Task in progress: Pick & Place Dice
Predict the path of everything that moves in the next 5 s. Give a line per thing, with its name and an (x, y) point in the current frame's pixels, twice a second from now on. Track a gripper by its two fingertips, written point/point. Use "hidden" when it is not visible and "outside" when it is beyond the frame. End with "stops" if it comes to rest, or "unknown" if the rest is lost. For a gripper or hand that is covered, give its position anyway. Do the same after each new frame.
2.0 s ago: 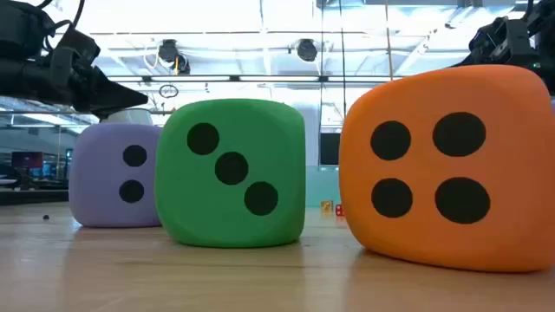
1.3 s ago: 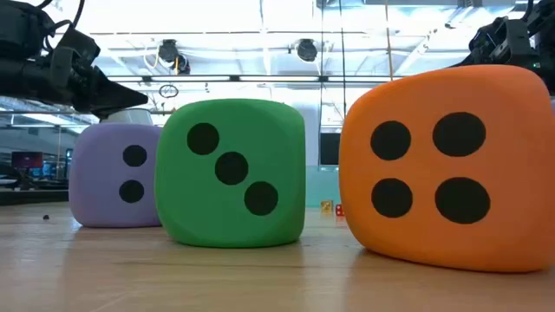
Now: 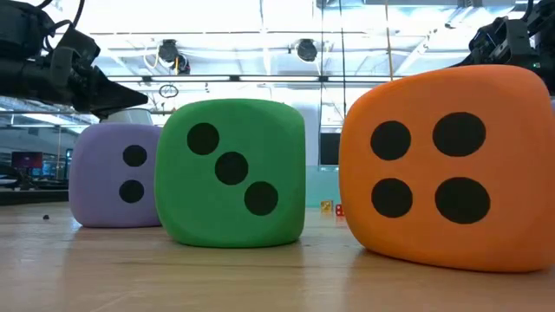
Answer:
robot's left gripper: (148, 100)/(147, 99) (148, 100)/(147, 99) (148, 100)/(147, 99) (148, 99)/(147, 97) (149, 86)/(149, 85) (149, 89)/(148, 87) (149, 89)/(148, 88) (149, 90)/(148, 88) (149, 93)/(148, 92) stops
robot's right gripper: (420, 89)/(420, 89) (420, 89)/(420, 89) (420, 89)/(420, 89) (420, 89)/(420, 89) (420, 68)/(420, 68) (411, 63)/(411, 63) (410, 64)/(410, 64) (460, 48)/(448, 71) outside/(552, 83) outside/(550, 82) outside/(541, 80)

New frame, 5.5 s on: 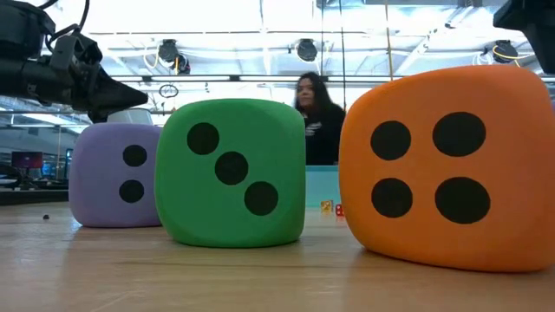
red foam die: hidden hidden hidden hidden hidden hidden hidden hidden (454, 107) (384, 106) hidden
robot's right gripper: outside/(552, 79) outside outside outside/(543, 147) outside/(538, 128) outside/(547, 143) outside outside/(543, 164) (444, 96)/(421, 102) (377, 128)/(368, 130) (374, 168)/(362, 169)

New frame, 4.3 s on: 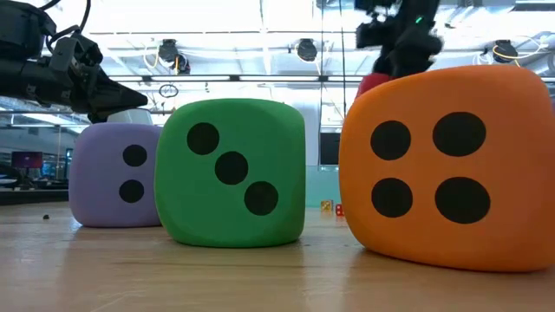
red foam die: (384, 106) hidden hidden (353, 161) (346, 162) (343, 161) (342, 161) (342, 166) (340, 173) (333, 172) (330, 175)
robot's left gripper: (147, 102)/(147, 101) (148, 103)/(147, 102) (148, 104)/(148, 102) (169, 88)/(169, 88) (250, 90)/(250, 90) (316, 110)/(316, 110) (338, 121)/(338, 121) (330, 143)/(330, 143) (331, 141)/(331, 141) (337, 128)/(337, 128) (336, 155)/(336, 155)
robot's right gripper: (390, 107)/(380, 109) (370, 157)/(359, 155) (371, 168)/(357, 167) (364, 167)/(351, 165) (354, 162)/(344, 163) (351, 162)/(341, 162) (350, 160)/(340, 162) (344, 158)/(334, 160) (340, 158)/(331, 160) (333, 159)/(324, 163) (330, 156)/(322, 160)

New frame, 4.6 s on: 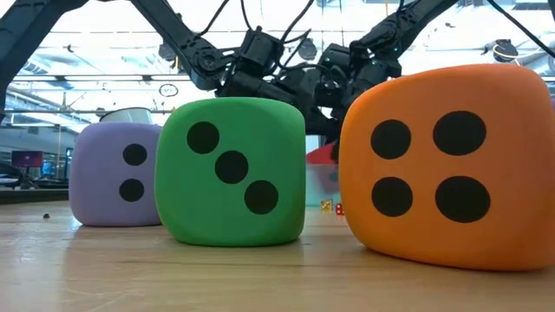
red foam die: (331, 172) (330, 176) (328, 180) stops
robot's left gripper: (336, 131)/(336, 131) (336, 156)/(336, 156) (338, 119)/(338, 119) (268, 48)/(268, 48) (202, 78)/(202, 78) (193, 84)/(193, 84) (192, 90)/(191, 89) (191, 91)/(191, 90) (190, 97)/(190, 96) stops
robot's right gripper: (330, 157)/(321, 161) (329, 156)/(321, 160) (330, 133)/(323, 137) (375, 102)/(367, 111) (406, 88)/(392, 105) (401, 30)/(395, 40) (431, 38)/(428, 41) outside/(450, 41) outside/(468, 97) outside/(483, 97) outside/(495, 120)

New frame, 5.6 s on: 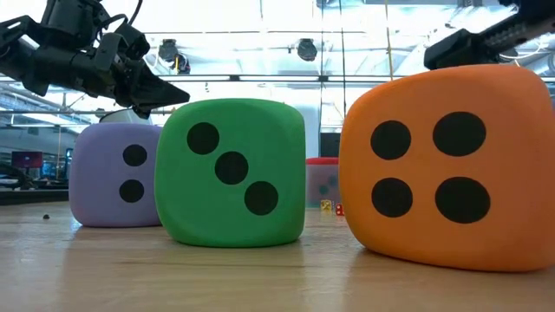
purple foam die: hidden hidden (457, 71) (396, 69) (374, 80) (373, 83) (372, 86) (370, 104) (371, 126) hidden hidden
robot's right gripper: outside/(496, 158) outside/(491, 193) (488, 64)/(423, 104) (376, 34)/(369, 69) (361, 65)/(361, 89) (361, 64)/(360, 89) (361, 64)/(360, 89) (357, 90)/(361, 109) (361, 117)/(363, 122) (365, 149)/(362, 148) (360, 166)/(358, 165)

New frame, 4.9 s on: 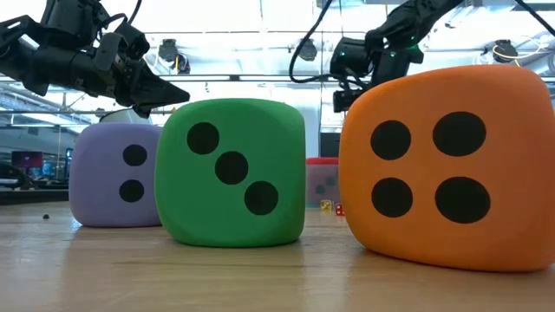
red foam die: (324, 182) (315, 181) stops
purple foam die: hidden hidden hidden hidden hidden hidden hidden (362, 152) (355, 129) (348, 106) (349, 107)
robot's right gripper: (363, 166)/(360, 164) (362, 158)/(357, 162) (359, 158)/(356, 161) (357, 158)/(356, 161) (356, 158)/(355, 160) (356, 157)/(353, 160) (352, 156)/(351, 159) (354, 146)/(351, 151) (351, 100)/(351, 111) (338, 86)/(340, 102) (340, 88)/(342, 104)

